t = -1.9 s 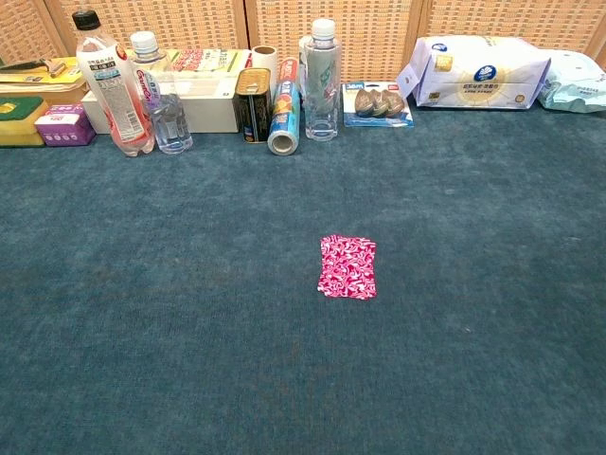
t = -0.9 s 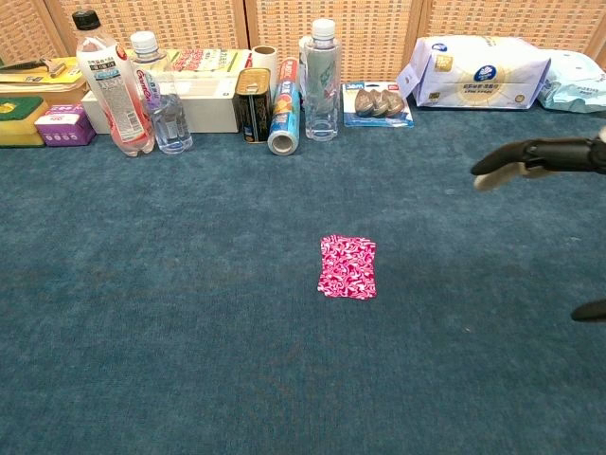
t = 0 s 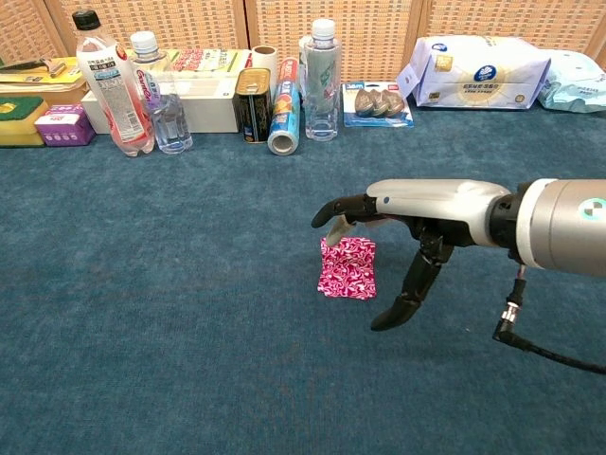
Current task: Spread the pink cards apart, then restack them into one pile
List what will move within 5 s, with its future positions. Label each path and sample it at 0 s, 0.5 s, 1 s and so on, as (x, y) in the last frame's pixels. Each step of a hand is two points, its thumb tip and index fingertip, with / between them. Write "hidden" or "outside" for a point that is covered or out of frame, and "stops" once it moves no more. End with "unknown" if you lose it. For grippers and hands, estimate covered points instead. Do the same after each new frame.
pink patterned card: (347, 268) (347, 268) (347, 268) (351, 265) (357, 260) (357, 260) (361, 257) (386, 245) (404, 235) (410, 231) (411, 232)
pink patterned card: (347, 267) (347, 267) (347, 267) (351, 265) (355, 261) (355, 261) (358, 259) (366, 252) stops
five-fingered robot hand: (373, 326)/(313, 225) (369, 336)/(312, 237) (376, 339)/(319, 245) (386, 330)/(330, 242) (407, 300)/(358, 220) (387, 313)/(328, 224) (386, 336)/(329, 252) (407, 314)/(354, 235) (434, 288)/(385, 214) (440, 282)/(390, 208) (439, 291)/(387, 216)

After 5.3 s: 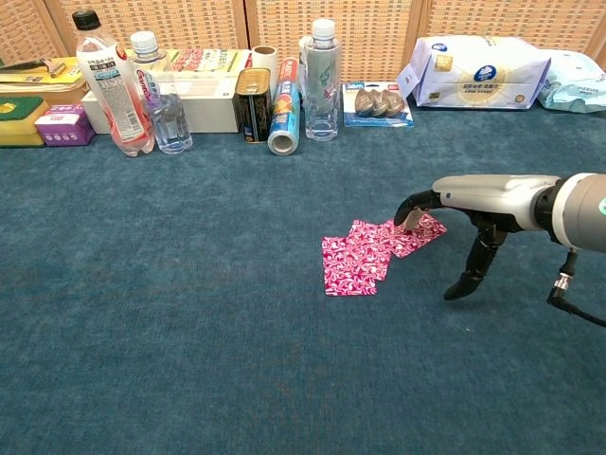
pink patterned card: (412, 232) (416, 230) (416, 230) (420, 229) (430, 225) (434, 223) (441, 218) (457, 209) stops
five-fingered robot hand: (446, 297)/(396, 224) (460, 285)/(410, 213) (457, 290)/(405, 217) (463, 295)/(411, 224) (482, 281)/(432, 212) (480, 284)/(430, 215) (480, 285)/(431, 217) (483, 273)/(438, 205) (440, 300)/(386, 225) (403, 333)/(344, 254) (404, 340)/(345, 260)

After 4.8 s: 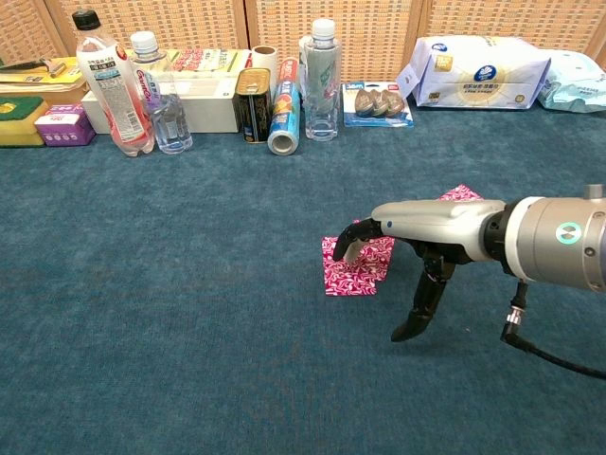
pink patterned card: (370, 250) (381, 256) (382, 256) (382, 256) (392, 255) (424, 253) (435, 254) (439, 254) (439, 257) (439, 273) (439, 273)
five-fingered robot hand: (393, 338)/(335, 259) (420, 341)/(360, 262) (422, 318)/(365, 239) (413, 315)/(360, 242) (421, 315)/(370, 244) (459, 314)/(406, 243) (480, 314)/(421, 241) (484, 307)/(427, 236) (484, 312)/(427, 242) (489, 331)/(424, 259) (452, 268)/(393, 201)

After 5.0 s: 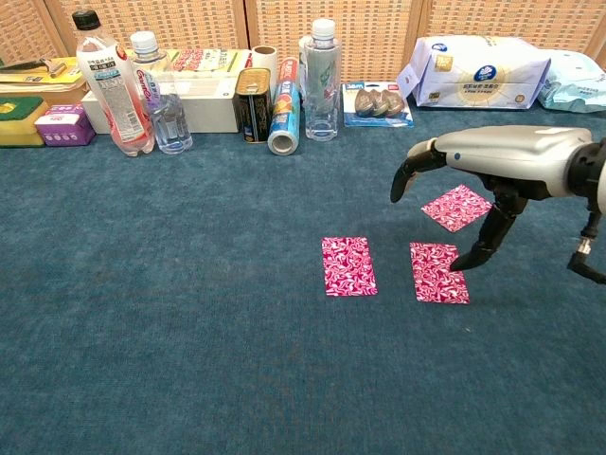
five-fingered robot hand: (452, 268)/(393, 201) (450, 238)/(398, 182) (435, 238)/(386, 189) (395, 261)/(344, 218) (375, 283)/(319, 247) (372, 284)/(314, 249) (369, 284)/(312, 251) (378, 279)/(320, 248) (381, 282)/(316, 254) (389, 281)/(325, 255) (382, 284)/(313, 259)

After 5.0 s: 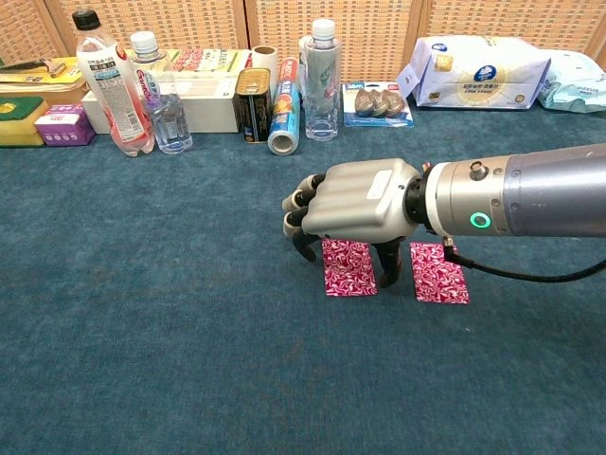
pink patterned card: (348, 266) (348, 266) (348, 266) (349, 267) (352, 270) (353, 262) (386, 246) (422, 253) (439, 271) stops
five-fingered robot hand: (382, 284)/(313, 259) (380, 281)/(310, 256) (380, 286)/(310, 262) (379, 289)/(315, 265) (380, 291)/(327, 271) (380, 283)/(329, 260) (412, 266)/(366, 242) (450, 271)/(401, 249) (468, 286)/(416, 267) (473, 290)/(418, 270) (476, 289)/(417, 266)

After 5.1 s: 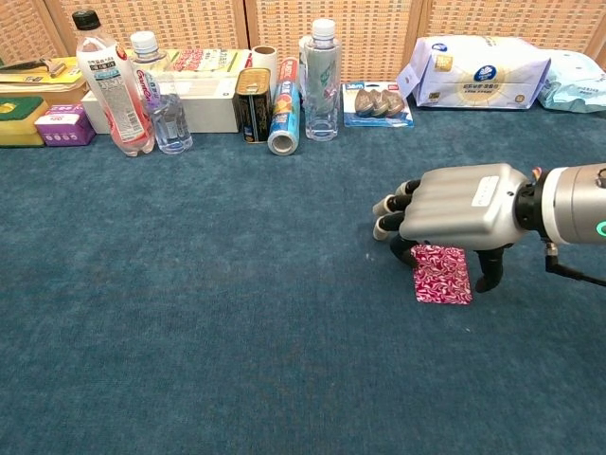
pink patterned card: hidden (457, 209) (457, 209) (457, 209) (457, 209) (457, 209) (457, 209) (458, 210) (462, 213) (465, 214) (462, 229)
five-fingered robot hand: (477, 289)/(417, 265) (463, 263)/(398, 235) (476, 191)/(418, 155) (488, 201)/(433, 168) (484, 216)/(431, 186) (486, 218)/(433, 188) (484, 223)/(433, 191) (483, 226)/(435, 199) (483, 228)/(443, 205) (488, 228)/(446, 204) (487, 243)/(440, 218)

